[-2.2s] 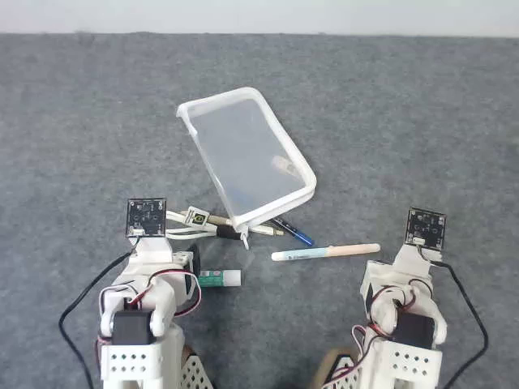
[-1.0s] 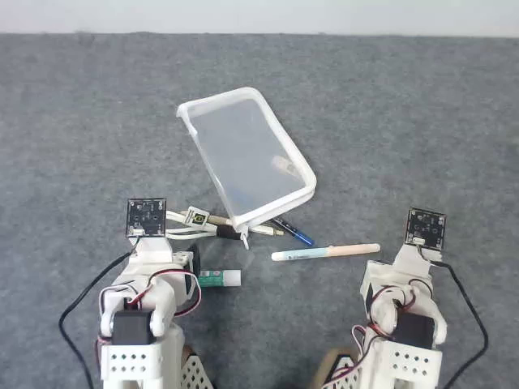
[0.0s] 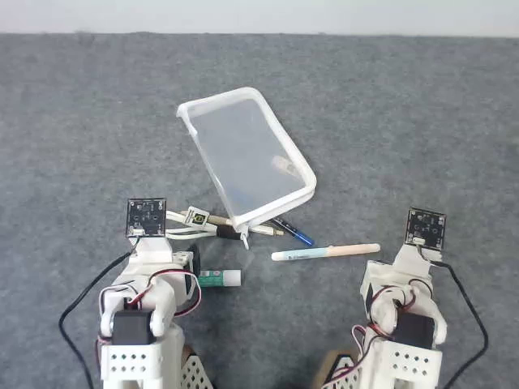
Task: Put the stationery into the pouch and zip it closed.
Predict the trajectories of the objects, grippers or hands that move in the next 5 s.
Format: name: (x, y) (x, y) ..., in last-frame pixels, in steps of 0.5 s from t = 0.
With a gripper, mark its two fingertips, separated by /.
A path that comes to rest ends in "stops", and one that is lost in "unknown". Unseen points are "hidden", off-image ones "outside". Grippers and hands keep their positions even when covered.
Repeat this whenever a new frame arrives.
white mesh zipper pouch: (247, 157) (247, 157) (247, 157) (247, 157) (247, 157) (247, 157) (247, 157) (242, 144) (242, 110) (242, 95) (242, 95)
right gripper: (399, 264)/(408, 266) (399, 264)/(408, 266) (393, 263)/(402, 264) (370, 251)/(385, 253) (344, 237)/(366, 239) (316, 224)/(341, 226) (281, 218)/(293, 216) (268, 199)/(277, 196) (272, 162)/(281, 159) (265, 151)/(273, 148) (248, 167)/(257, 163)

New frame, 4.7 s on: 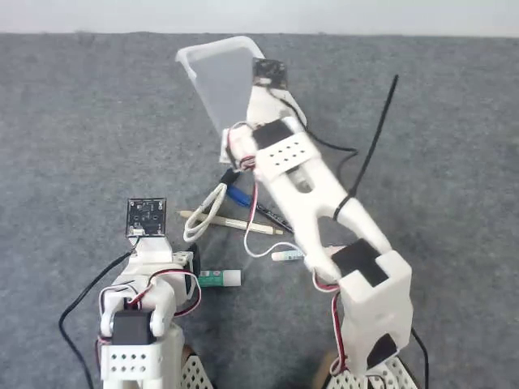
white mesh zipper pouch: (242, 95) (242, 95) (242, 103) (242, 110) (243, 117) (243, 120) stops
left gripper: (161, 247)/(195, 244) (161, 247)/(195, 244) (161, 247)/(195, 244) (161, 247)/(195, 244) (161, 247)/(195, 244) (161, 247)/(195, 244) (161, 247)/(195, 244) (161, 247)/(195, 244) (161, 232)/(192, 230) (161, 217)/(190, 216) (167, 203)/(204, 207)
right gripper: (257, 154)/(266, 151) (242, 175)/(251, 172) (252, 175)/(261, 171) (262, 175)/(271, 170) (266, 177)/(275, 172) (265, 180)/(274, 175) (263, 182)/(272, 178) (261, 184)/(270, 180) (262, 180)/(271, 176) (263, 177)/(272, 172) (264, 175)/(272, 171)

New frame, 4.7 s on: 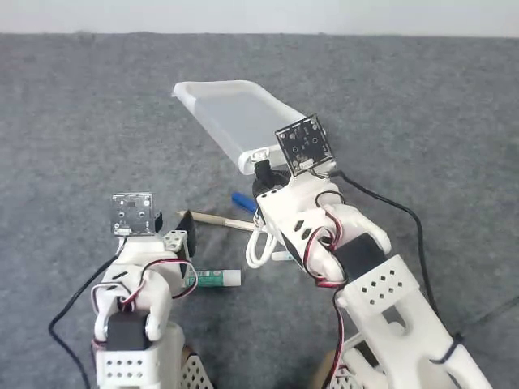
white mesh zipper pouch: (245, 122) (245, 122) (244, 125) (243, 133) (241, 142) (235, 140) (228, 140) (220, 149) (206, 156) (195, 156) (195, 156)
left gripper: (161, 211)/(189, 210) (172, 198)/(214, 204) (179, 188)/(230, 199) (180, 183)/(230, 193) (181, 178)/(230, 188) (181, 178)/(217, 185) (180, 180)/(193, 184) (166, 183)/(171, 184) (144, 186)/(150, 185) (132, 186)/(138, 186) (132, 186)/(138, 186)
right gripper: (264, 175)/(272, 171) (264, 175)/(272, 171) (260, 179)/(270, 175) (253, 190)/(263, 185) (245, 200)/(257, 195) (239, 209)/(250, 201) (239, 211)/(250, 203) (246, 205)/(256, 197) (255, 200)/(264, 189) (245, 213)/(257, 193) (220, 225)/(238, 193)

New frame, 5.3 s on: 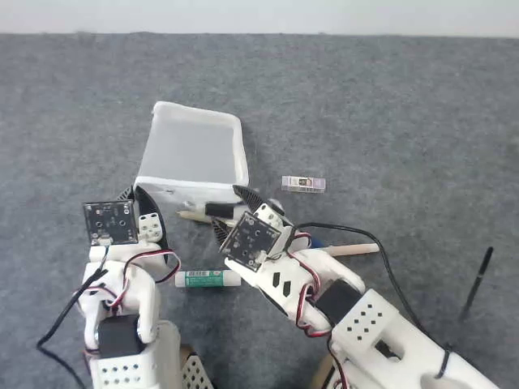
white mesh zipper pouch: (195, 156) (194, 156) (194, 156) (192, 156) (189, 157) (184, 158) (184, 158) (184, 158) (186, 157) (187, 156) (190, 158)
left gripper: (132, 186)/(138, 186) (132, 186)/(138, 186) (132, 186)/(137, 186) (130, 186)/(135, 186) (126, 186)/(131, 186) (121, 187)/(126, 187) (121, 187)/(126, 187) (121, 187)/(126, 186) (122, 187)/(127, 186) (124, 186)/(129, 186) (128, 186)/(133, 186)
right gripper: (212, 219)/(233, 186) (198, 235)/(218, 206) (188, 245)/(208, 213) (174, 234)/(191, 211) (162, 228)/(177, 210) (157, 226)/(169, 211) (157, 222)/(165, 214) (170, 214)/(178, 206) (203, 205)/(211, 197) (231, 194)/(239, 187) (243, 190)/(251, 183)

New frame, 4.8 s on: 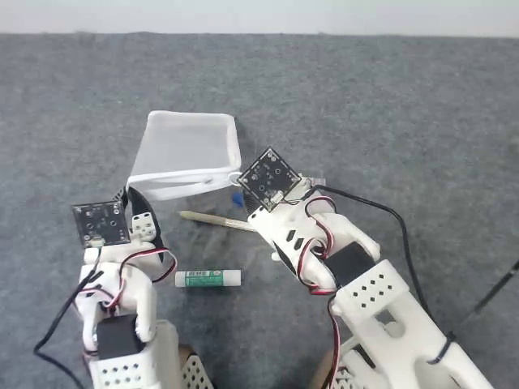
white mesh zipper pouch: (187, 156) (196, 161) (205, 165) (214, 169) (197, 172) (182, 173) (176, 172) stops
left gripper: (125, 186)/(130, 186) (132, 186)/(138, 186) (139, 185)/(146, 186) (147, 184)/(154, 186) (131, 187)/(137, 190) (117, 190)/(122, 193) (113, 190)/(118, 194) stops
right gripper: (242, 186)/(251, 180) (244, 194)/(253, 186) (245, 202)/(255, 193) (246, 210)/(257, 199) (257, 201)/(283, 176) (267, 195)/(304, 159) (272, 198)/(307, 166) (285, 195)/(311, 167) (295, 195)/(312, 171) (299, 193)/(309, 175) (303, 192)/(307, 175)

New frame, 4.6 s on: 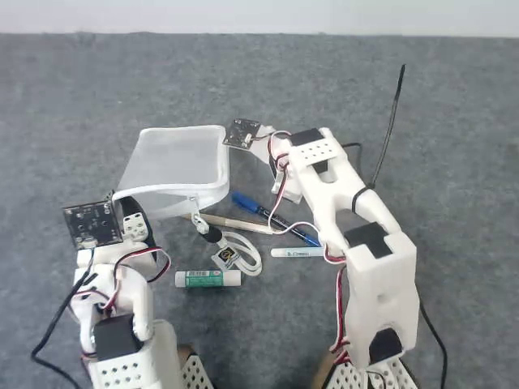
white mesh zipper pouch: (176, 172) (175, 172) (174, 172) (173, 173) (186, 157) (192, 153) (185, 147) stops
small wrapped eraser: hidden hidden hidden (309, 183) hidden (302, 149) (286, 152) (249, 146) (207, 139) (189, 136) (186, 137)
left gripper: (113, 190)/(118, 194) (111, 188)/(117, 192) (109, 186)/(116, 190) (107, 183)/(114, 187) (114, 152)/(123, 153) (125, 146)/(133, 145) (121, 144)/(129, 141) stops
right gripper: (300, 193)/(308, 176) (303, 192)/(307, 175) (307, 192)/(306, 175) (310, 191)/(305, 174) (300, 172)/(312, 162) (286, 150)/(307, 141) (268, 147)/(291, 136) (231, 141)/(252, 129) (189, 134)/(208, 120) (170, 131)/(189, 117) (167, 132)/(186, 117)

